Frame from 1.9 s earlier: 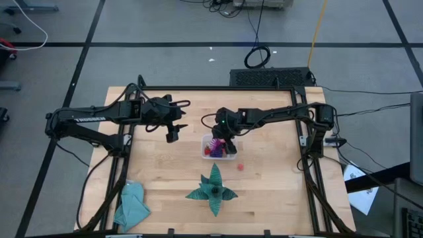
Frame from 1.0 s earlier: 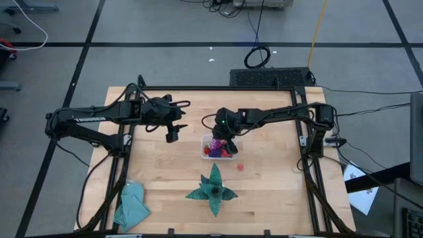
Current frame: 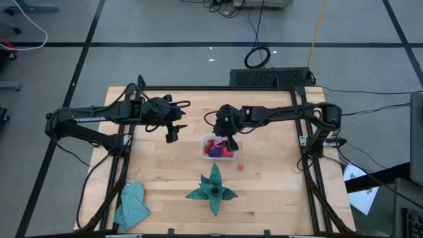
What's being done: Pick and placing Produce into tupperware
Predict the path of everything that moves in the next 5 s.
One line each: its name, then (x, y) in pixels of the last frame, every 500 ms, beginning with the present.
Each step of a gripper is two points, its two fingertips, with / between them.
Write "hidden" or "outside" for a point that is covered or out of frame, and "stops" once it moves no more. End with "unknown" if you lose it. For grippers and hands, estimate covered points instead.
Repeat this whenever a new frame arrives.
robot's right gripper: (216, 144)/(213, 132) (232, 132)/(231, 119) (252, 141)/(253, 128) (251, 165)/(251, 153) (245, 168)/(245, 157) (242, 169)/(243, 159) (241, 169)/(241, 159) (240, 169)/(241, 159) (240, 170)/(241, 161) stops

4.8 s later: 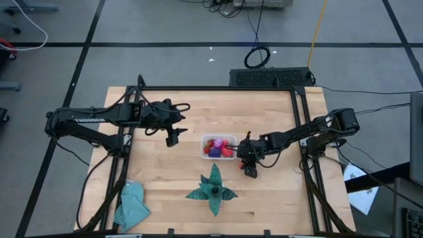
small pink toy fruit: (241, 166) (242, 163) (243, 160) (243, 157) (235, 144) (231, 142) (230, 144) (230, 144) (229, 145) (229, 146) (227, 147)
robot's right gripper: (241, 168)/(241, 164) (241, 168)/(241, 164) (244, 166)/(244, 162) (243, 160)/(243, 156) (235, 147)/(235, 142) (231, 145)/(231, 141) (230, 147)/(230, 143) (230, 147)/(230, 143) (230, 147)/(230, 143) (230, 148)/(229, 144) (228, 150)/(227, 146)

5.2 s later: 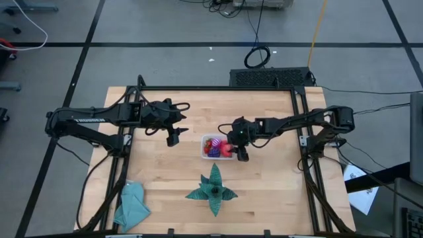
robot's left gripper: (186, 118)/(188, 129) (186, 118)/(188, 129) (185, 118)/(187, 129) (185, 116)/(187, 127) (182, 115)/(184, 126) (175, 118)/(178, 128) (176, 121)/(179, 130) (174, 122)/(176, 131) (167, 126)/(168, 135) stops
robot's right gripper: (228, 151)/(227, 144) (228, 151)/(226, 143) (230, 142)/(229, 133) (244, 129)/(245, 120) (257, 123)/(259, 114) (257, 127)/(259, 118) (254, 132)/(256, 124) (259, 132)/(261, 123) (262, 131)/(263, 123) stops

